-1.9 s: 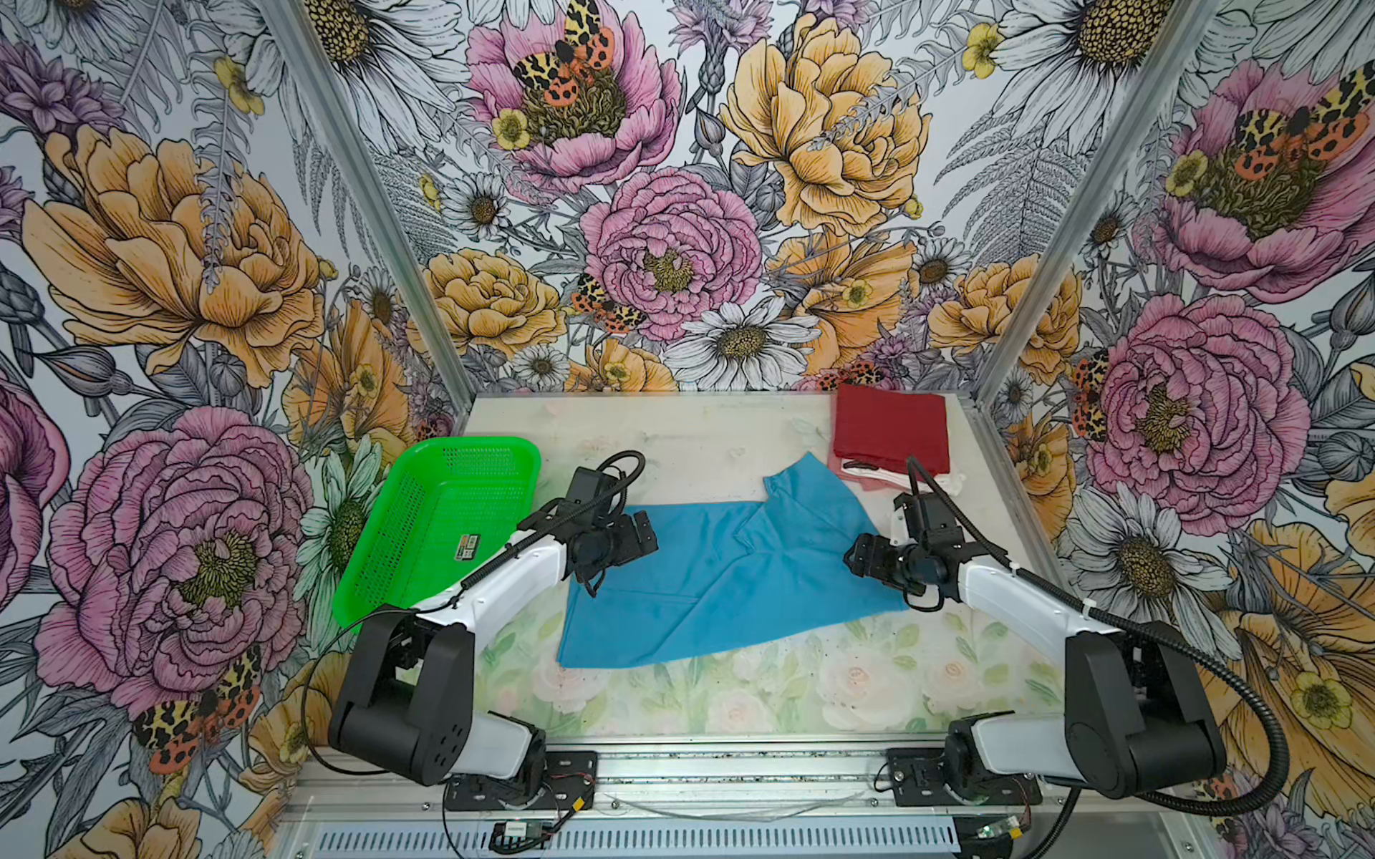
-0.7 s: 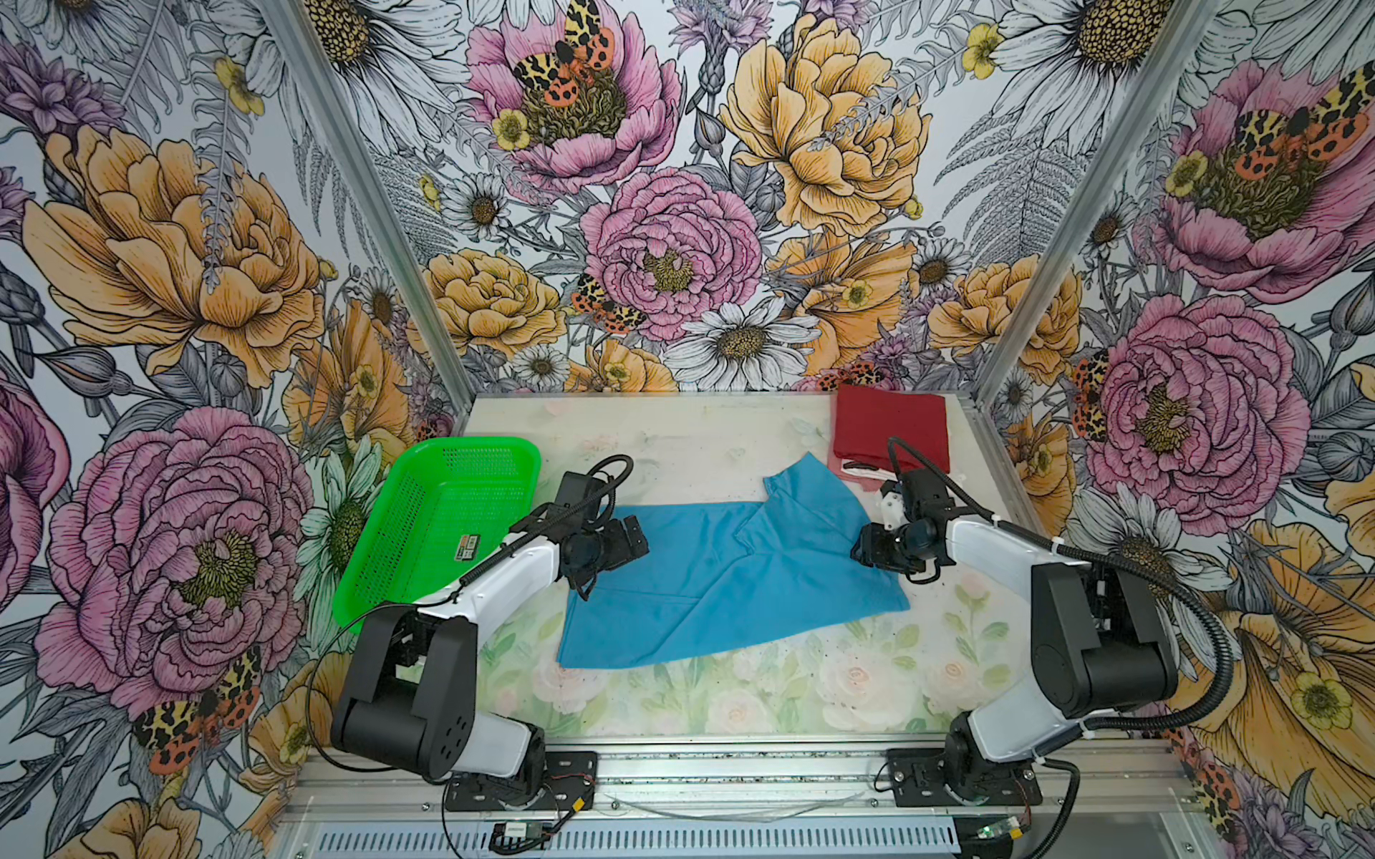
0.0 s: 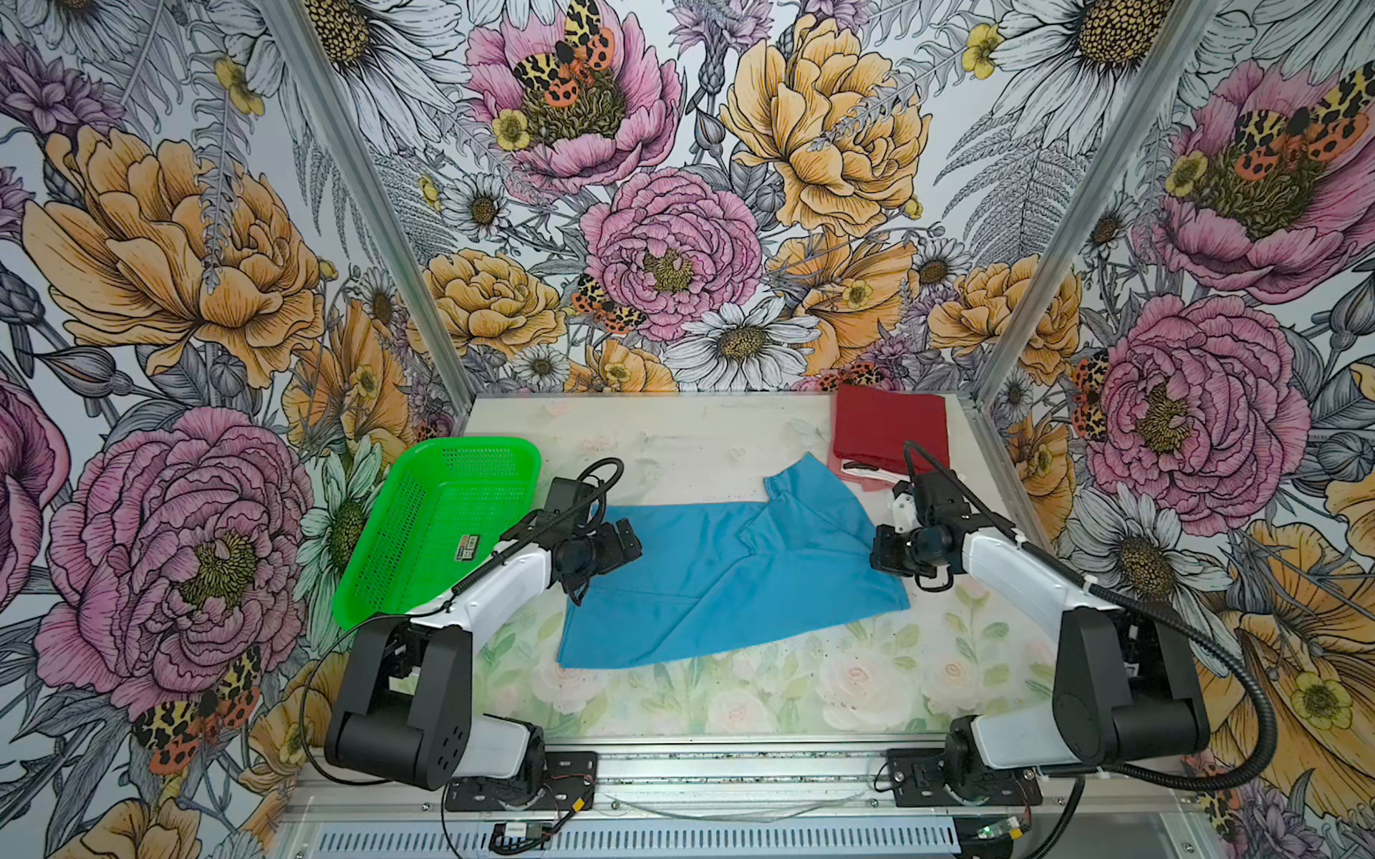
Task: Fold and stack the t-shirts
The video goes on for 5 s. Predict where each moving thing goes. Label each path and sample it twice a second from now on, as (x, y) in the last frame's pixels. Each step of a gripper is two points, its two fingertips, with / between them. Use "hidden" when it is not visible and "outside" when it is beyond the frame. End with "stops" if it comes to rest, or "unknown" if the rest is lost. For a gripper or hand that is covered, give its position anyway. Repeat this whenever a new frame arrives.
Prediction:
robot's left gripper: (594, 570)/(639, 546) (590, 567)/(634, 542) (591, 565)/(635, 540) (593, 568)/(637, 542) (586, 584)/(631, 559) (579, 585)/(625, 559) (573, 588)/(618, 560) (571, 587)/(616, 559) (567, 583)/(605, 561) (577, 591)/(601, 578) (585, 586)/(586, 585)
robot's right gripper: (872, 559)/(873, 559) (888, 595)/(889, 596) (911, 608)/(912, 609) (896, 596)/(936, 620) (847, 567)/(883, 575) (843, 549)/(865, 552) (840, 537)/(849, 539) (847, 541)/(848, 541) (862, 527)/(863, 527) stops

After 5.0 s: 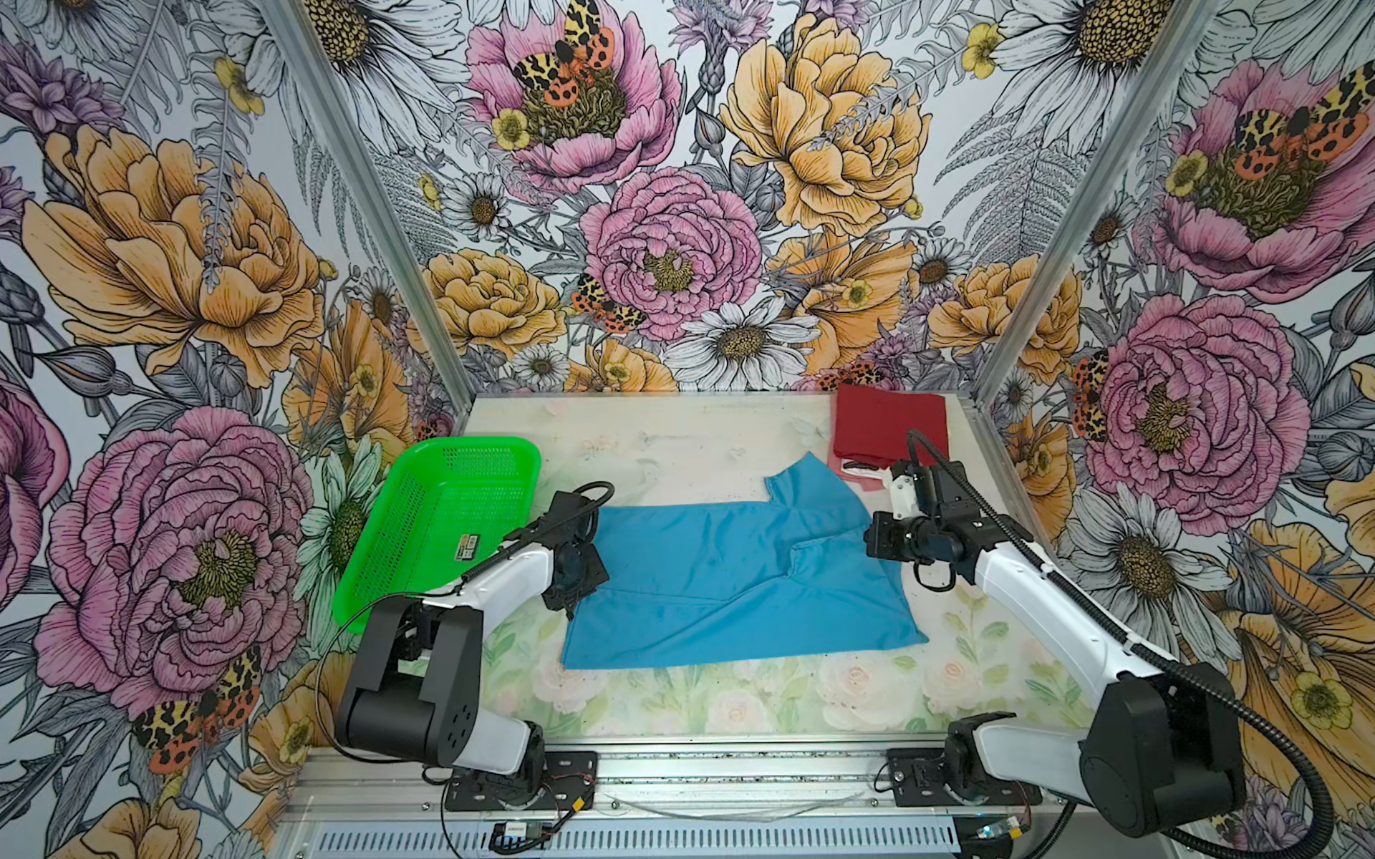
blue t-shirt: (741, 576) (743, 574) (743, 571) (743, 571) (745, 569) (746, 569) (746, 569) (746, 565) (747, 563) (733, 535) (716, 505)
robot's left gripper: (585, 587)/(586, 586) (569, 576)/(570, 575) (567, 581)/(568, 580) (573, 576)/(574, 575) (571, 575)/(572, 575) (577, 569)/(578, 568) (577, 571)/(578, 571) (575, 559)/(576, 558) (595, 576)/(596, 576) (618, 565)/(619, 565) (612, 501)/(613, 501)
robot's right gripper: (866, 537)/(868, 537) (884, 537)/(885, 537) (891, 550)/(893, 551) (886, 547)/(887, 547) (893, 534)/(894, 535) (889, 543)/(890, 544) (881, 540)/(882, 541) (887, 526)/(888, 526) (876, 587)/(877, 587) (843, 561)/(844, 561) (784, 469)/(785, 469)

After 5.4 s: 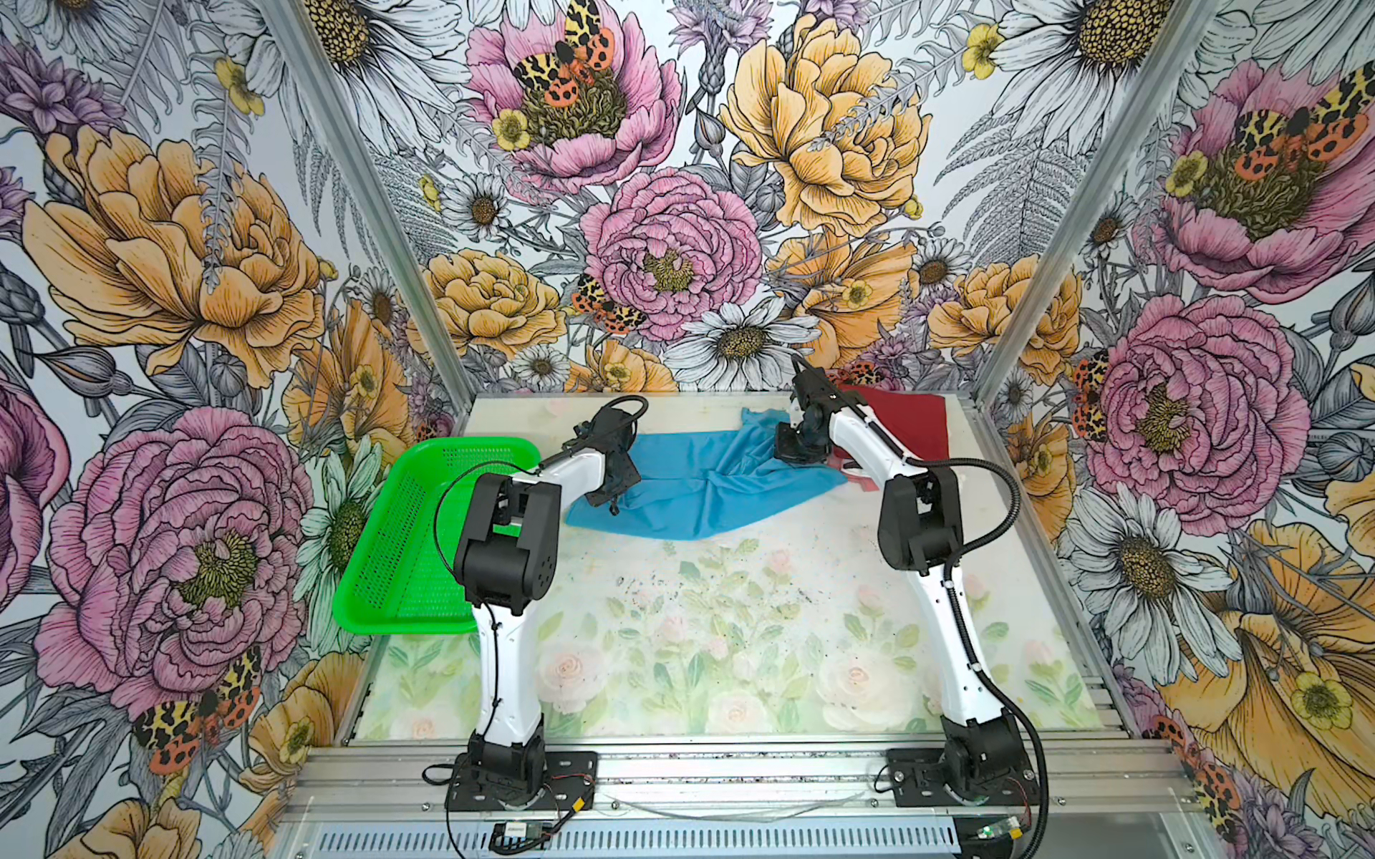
blue t-shirt: (702, 479) (713, 487) (724, 506) (730, 518) stops
robot's left gripper: (613, 484)/(614, 484) (590, 504)/(591, 504) (567, 563)/(568, 562) (564, 590)/(565, 590) (553, 600)/(554, 599) (547, 603)/(548, 603) (559, 575)/(560, 574) (575, 552)/(576, 551) (572, 547)/(573, 546) (569, 544)/(570, 543) (545, 570)/(590, 538)
robot's right gripper: (783, 456)/(783, 456) (847, 493)/(848, 493) (895, 562)/(897, 562) (911, 581)/(912, 581) (913, 598)/(914, 598) (917, 599)/(919, 599) (887, 558)/(889, 559) (858, 515)/(859, 514) (857, 495)/(858, 495) (847, 491)/(848, 491) (847, 522)/(887, 524)

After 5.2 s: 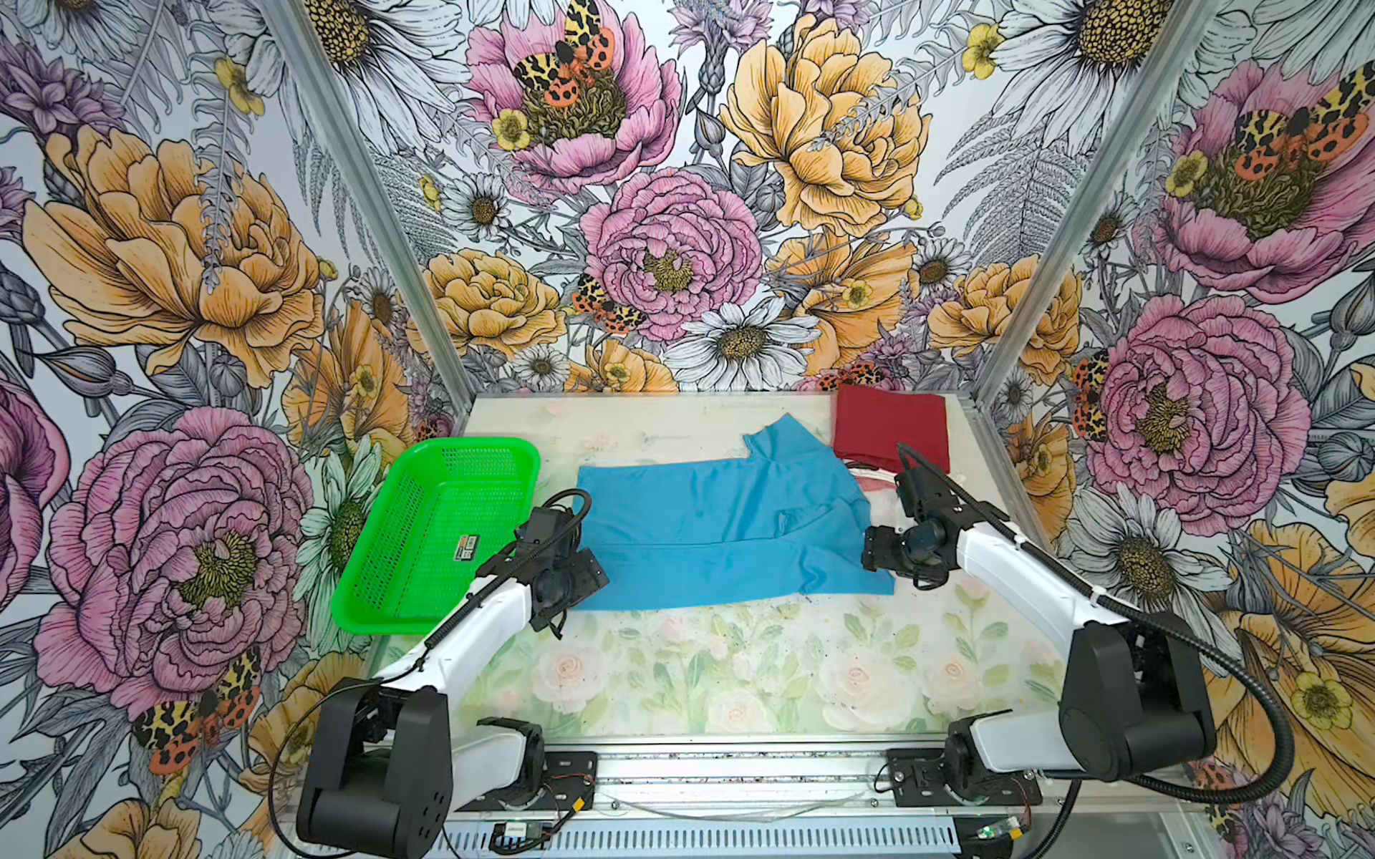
blue t-shirt: (730, 526) (730, 526) (731, 527) (732, 528) (737, 534) (737, 540) (737, 541) (741, 577) (741, 588) stops
robot's left gripper: (554, 606)/(596, 576) (562, 613)/(584, 595) (570, 599)/(576, 595) (567, 597)/(569, 596) (561, 602)/(577, 589) (572, 573)/(619, 543) (605, 564)/(650, 539) (594, 591)/(639, 563) (582, 601)/(629, 572) (565, 565)/(613, 536) (559, 569)/(606, 540)
robot's right gripper: (864, 559)/(907, 567) (871, 580)/(906, 591) (870, 579)/(897, 590) (888, 590)/(890, 591) (893, 583)/(918, 594) (856, 546)/(901, 557) (808, 566)/(852, 570) (811, 620)/(860, 631) (826, 524)/(872, 538) (820, 481)/(836, 483) (812, 466)/(828, 468)

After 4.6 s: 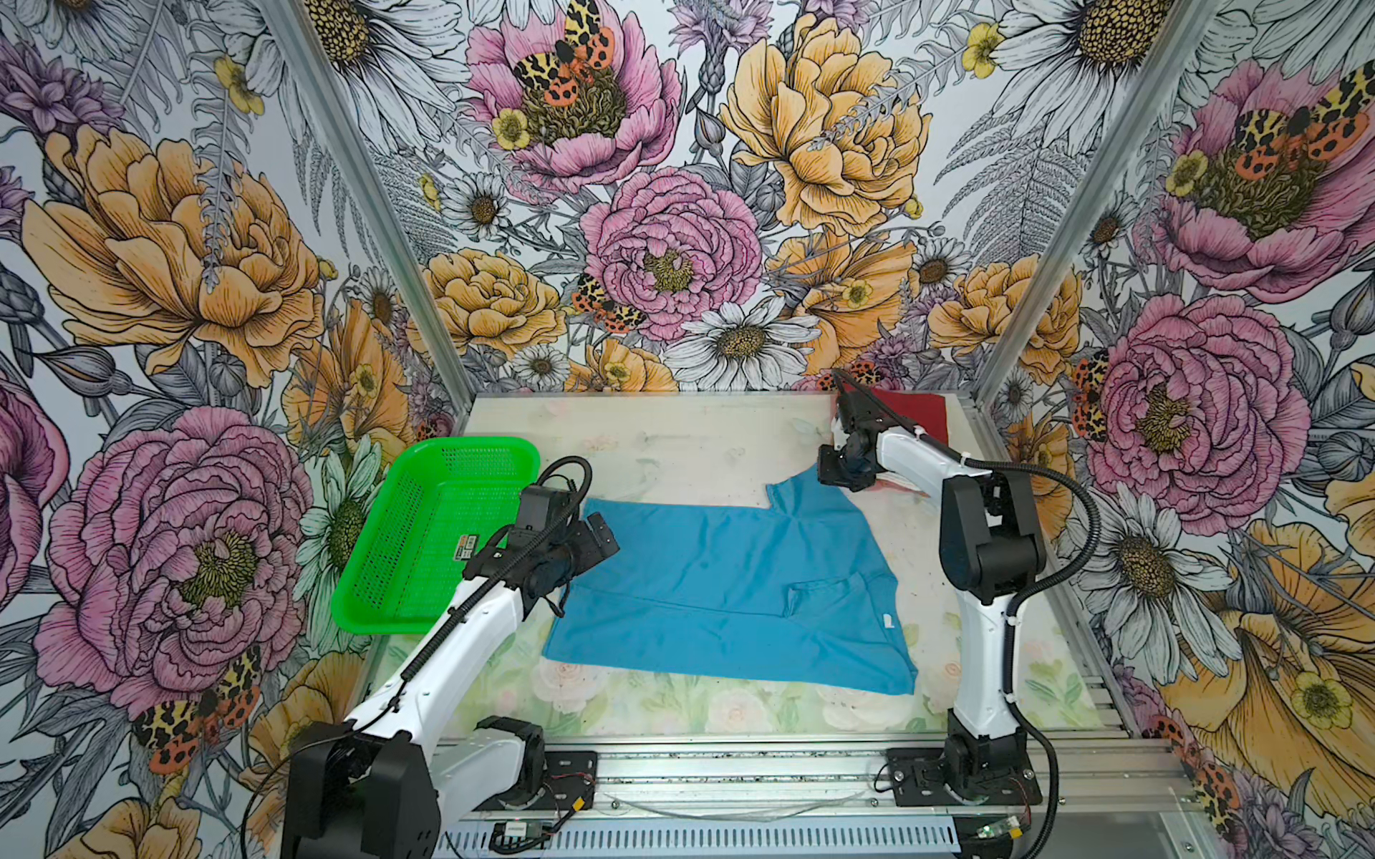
blue t-shirt: (741, 588) (741, 588) (741, 588) (741, 588) (741, 588) (741, 588) (741, 588) (741, 582) (737, 561) (733, 569) (734, 585)
robot's left gripper: (563, 564)/(610, 535) (559, 570)/(606, 540) (560, 570)/(607, 543) (571, 524)/(609, 504) (581, 517)/(598, 509) (580, 504)/(595, 497) (589, 498)/(590, 497) (589, 497)/(589, 497) (577, 479)/(578, 479) (568, 496)/(569, 495) (569, 516)/(570, 515)
robot's right gripper: (819, 478)/(835, 480) (811, 466)/(826, 467) (815, 467)/(816, 467) (821, 463)/(822, 463) (828, 472)/(829, 472) (825, 480)/(826, 480) (826, 479)/(827, 479) (836, 450)/(837, 450) (824, 423)/(825, 423) (854, 472)/(855, 472) (862, 537)/(864, 537)

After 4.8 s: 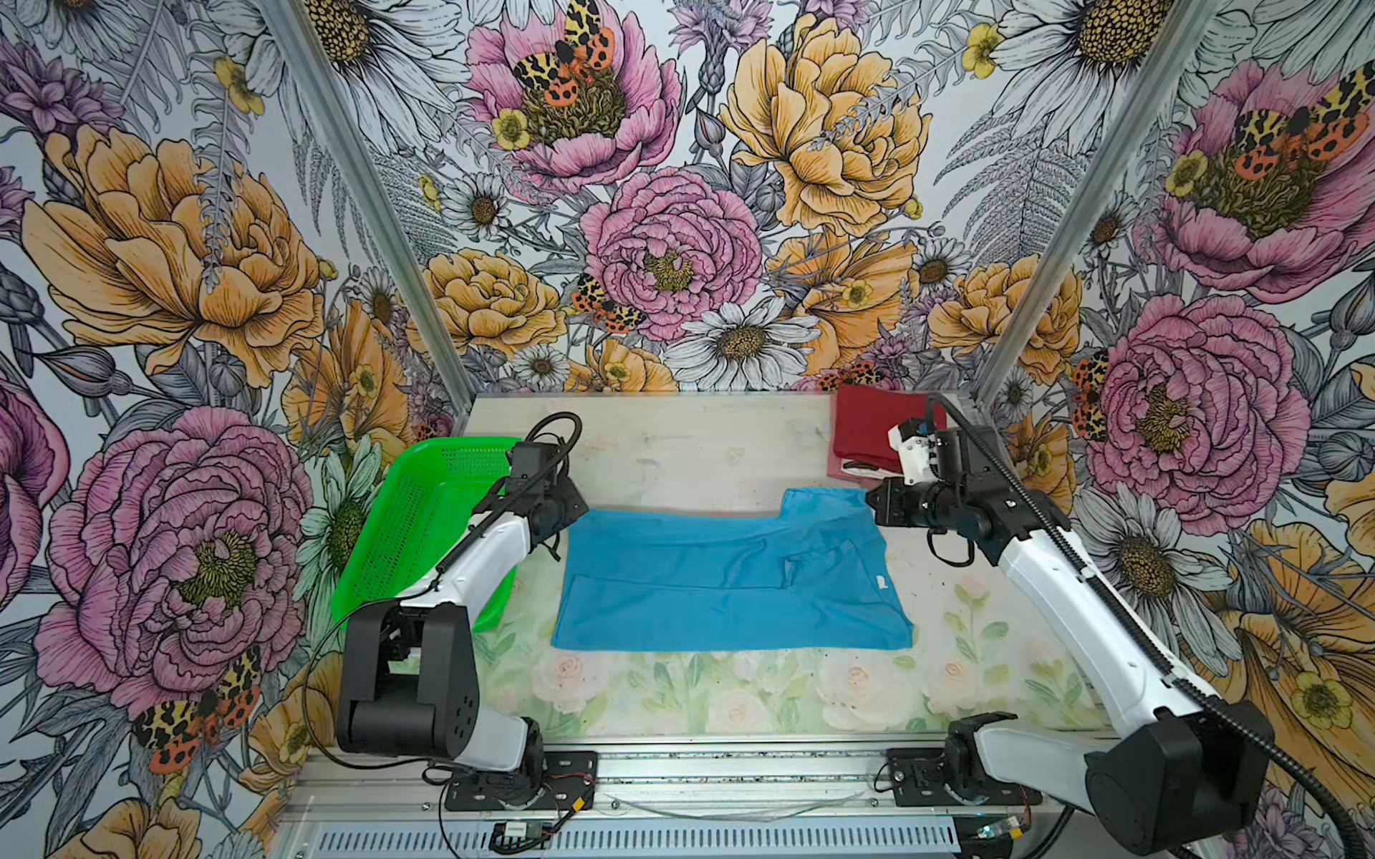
blue t-shirt: (735, 578) (733, 595) (733, 598) (733, 601) (733, 601) (733, 601) (733, 600) (733, 599) (733, 599) (712, 587) (690, 567)
robot's left gripper: (567, 508)/(568, 507) (566, 544)/(567, 544) (559, 573)/(560, 573) (544, 591)/(574, 569) (552, 589)/(599, 558) (608, 569)/(655, 549) (607, 564)/(653, 545) (599, 556)/(645, 536) (615, 540)/(660, 521) (616, 538)/(659, 518) (614, 599)/(660, 577)
robot's right gripper: (867, 498)/(868, 499) (867, 584)/(868, 584) (882, 602)/(883, 602) (871, 604)/(893, 609) (839, 609)/(874, 612) (839, 648)/(873, 651) (842, 616)/(843, 616) (825, 535)/(868, 533) (831, 602)/(879, 602) (813, 590)/(861, 595) (737, 473)/(781, 476)

